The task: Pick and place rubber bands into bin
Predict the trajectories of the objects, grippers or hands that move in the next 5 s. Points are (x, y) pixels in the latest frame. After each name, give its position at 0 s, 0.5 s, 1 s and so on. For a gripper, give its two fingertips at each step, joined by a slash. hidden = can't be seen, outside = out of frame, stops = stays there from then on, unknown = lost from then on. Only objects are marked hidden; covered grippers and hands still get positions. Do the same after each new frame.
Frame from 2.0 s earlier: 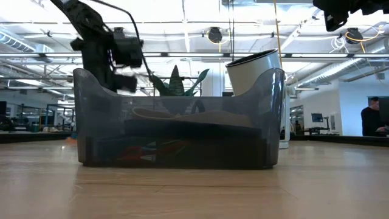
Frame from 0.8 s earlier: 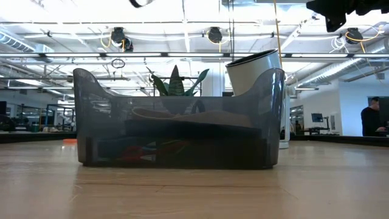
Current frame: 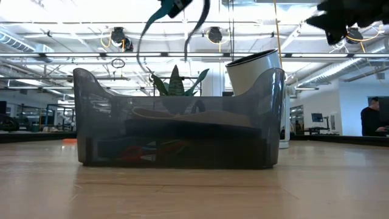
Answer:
teal rubber band: (173, 26) (184, 79) (177, 115) stops
robot's left gripper: outside (194, 63)/(194, 62) (199, 107)/(198, 105) (202, 92)/(196, 83) (168, 0)/outside (98, 43)/(106, 39) (73, 89)/(82, 91) (60, 126)/(71, 128) (55, 140)/(67, 142) (65, 145)/(67, 146) (77, 133)/(77, 133)
robot's right gripper: (318, 6)/(309, 18) (315, 17)/(306, 31) (315, 17)/(306, 30) (315, 17)/(306, 30) (315, 14)/(306, 28) (315, 11)/(306, 25) stops

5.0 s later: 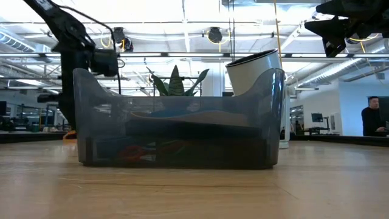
orange rubber band: (75, 136) (106, 67) hidden hidden hidden (158, 61) (156, 106) (160, 103) (150, 105) hidden hidden
robot's left gripper: (77, 133)/(77, 133) (113, 65)/(113, 65) outside outside outside (169, 54)/(169, 54) (166, 106)/(166, 106) (175, 101)/(175, 100) (161, 101)/(156, 96) (156, 32)/(149, 18) outside
robot's right gripper: (317, 10)/(307, 24) (317, 7)/(307, 22) outside/(306, 15) outside/(306, 11) outside/(306, 11) outside/(306, 11) (317, 0)/(306, 15) stops

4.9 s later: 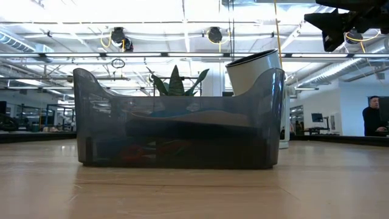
robot's left gripper: outside outside (122, 46)/(128, 46) (118, 109)/(125, 110) (115, 130)/(123, 129) (110, 144)/(118, 145) (111, 149)/(114, 150) (115, 136)/(115, 136) (105, 46)/(105, 46) outside outside

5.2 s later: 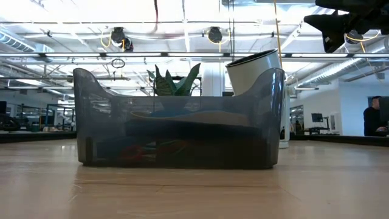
pink rubber band: (155, 9) (195, 70) (197, 112) stops
robot's left gripper: outside (195, 54)/(195, 54) (193, 111)/(193, 110) (191, 109)/(190, 106) (189, 26)/(186, 8) outside (112, 14)/(110, 0) (93, 30)/(91, 15) (102, 58)/(101, 45) (102, 72)/(103, 62) (102, 72)/(103, 63)
robot's right gripper: (316, 3)/(306, 18) (317, 3)/(306, 18) (317, 4)/(307, 19) (317, 4)/(307, 19) (317, 4)/(307, 18) (327, 2)/(316, 16) (327, 4)/(319, 15) (321, 10)/(315, 20) (317, 20)/(310, 31) (317, 26)/(309, 37) (307, 46)/(304, 54)

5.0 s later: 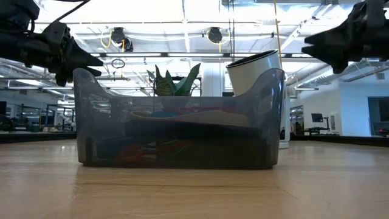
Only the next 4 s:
robot's right gripper: (307, 46)/(304, 54) (309, 59)/(304, 61) stops

